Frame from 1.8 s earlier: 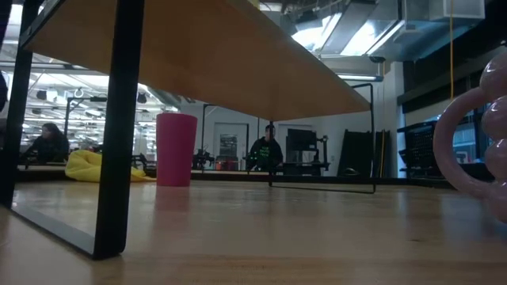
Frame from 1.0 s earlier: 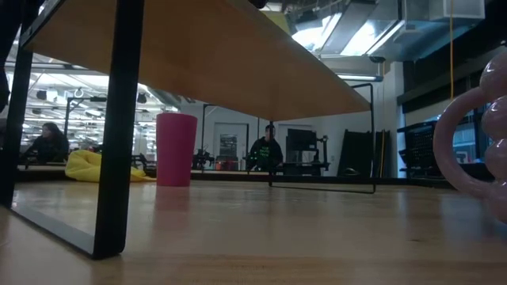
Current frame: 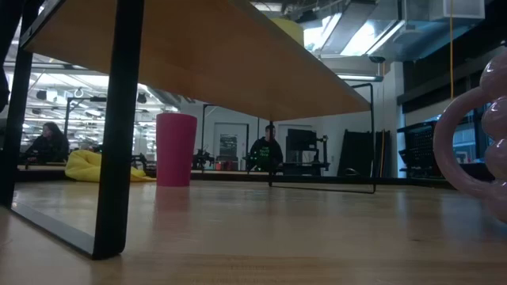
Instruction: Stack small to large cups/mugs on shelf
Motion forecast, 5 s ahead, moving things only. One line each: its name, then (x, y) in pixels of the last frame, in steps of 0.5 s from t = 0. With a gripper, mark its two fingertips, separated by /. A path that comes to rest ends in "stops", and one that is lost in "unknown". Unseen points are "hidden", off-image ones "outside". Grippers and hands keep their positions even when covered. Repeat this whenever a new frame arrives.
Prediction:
right gripper: outside outside (299, 0)/(303, 5) (291, 5)/(298, 13) (283, 9)/(293, 20) (286, 6)/(294, 17) (288, 13)/(298, 24) (296, 32)/(301, 35) (278, 19)/(288, 24) (281, 14)/(296, 21) (271, 12)/(280, 11)

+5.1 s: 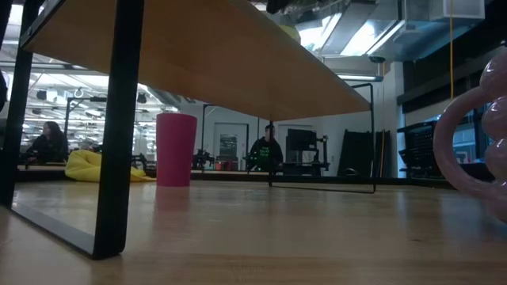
yellow mug: (278, 48) (279, 48) (281, 48) (281, 48) (280, 48) (280, 48) (287, 47) (287, 48) (288, 46) (292, 42) (294, 39)
right gripper: (269, 11)/(277, 9) (276, 26)/(282, 28) (284, 34)/(292, 36) (283, 34)/(291, 36) (283, 34)/(291, 36) (282, 34)/(290, 36) (278, 31)/(287, 33) (280, 32)/(288, 35) (280, 30)/(289, 32) (280, 22)/(289, 25) (279, 17)/(288, 20)

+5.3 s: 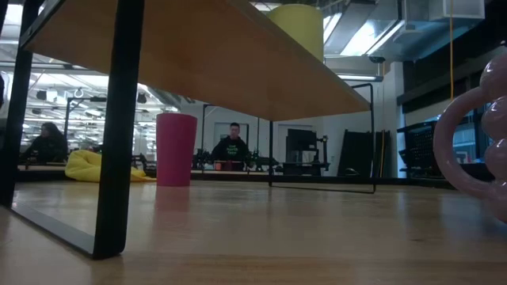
yellow mug: (294, 39) (294, 39) (294, 39) (292, 40) (290, 42) (295, 38) (305, 30) (304, 28) (304, 28) (292, 23) (274, 19)
right gripper: outside (334, 8)/(340, 13) (330, 23)/(337, 26) (324, 28)/(330, 31) (318, 33)/(324, 36) (312, 19)/(318, 23) (322, 8)/(328, 13) (328, 0)/(336, 0) (326, 0)/(333, 0) (312, 0)/(320, 0) (303, 23)/(295, 19)

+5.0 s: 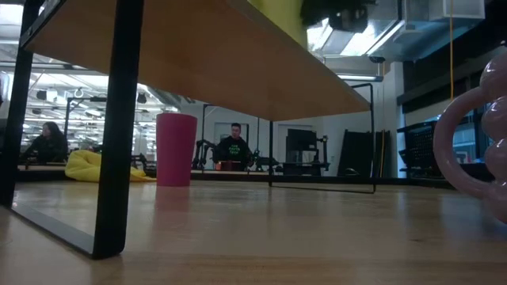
yellow mug: (274, 19) (267, 22) (268, 26) (270, 31) (271, 35) (280, 35) (289, 35) stops
right gripper: (303, 23)/(295, 19) (290, 2)/(283, 9) (283, 6)/(280, 12) (277, 10)/(277, 16) (270, 13)/(274, 19) (279, 13)/(282, 19) (287, 13)/(291, 19) (290, 13)/(294, 19) (289, 13)/(292, 19) (285, 9)/(290, 15) outside

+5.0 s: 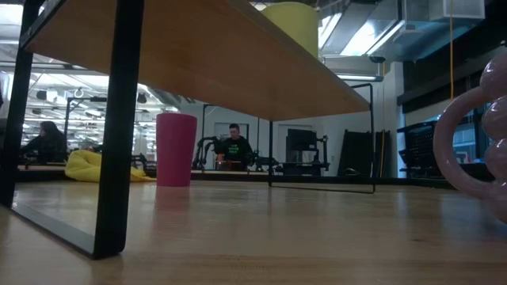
right gripper: outside outside (307, 19)/(311, 28) (306, 18)/(311, 30) (304, 17)/(311, 34) (303, 16)/(311, 37) outside outside outside outside (505, 70)/(505, 62)

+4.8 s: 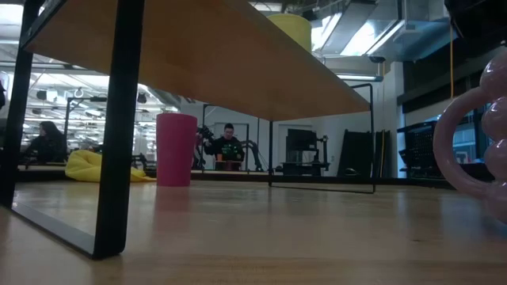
pink bubble mug: (504, 139) (502, 139) (502, 139) (505, 135) (478, 90) (451, 45) hidden hidden hidden (234, 0) (244, 0)

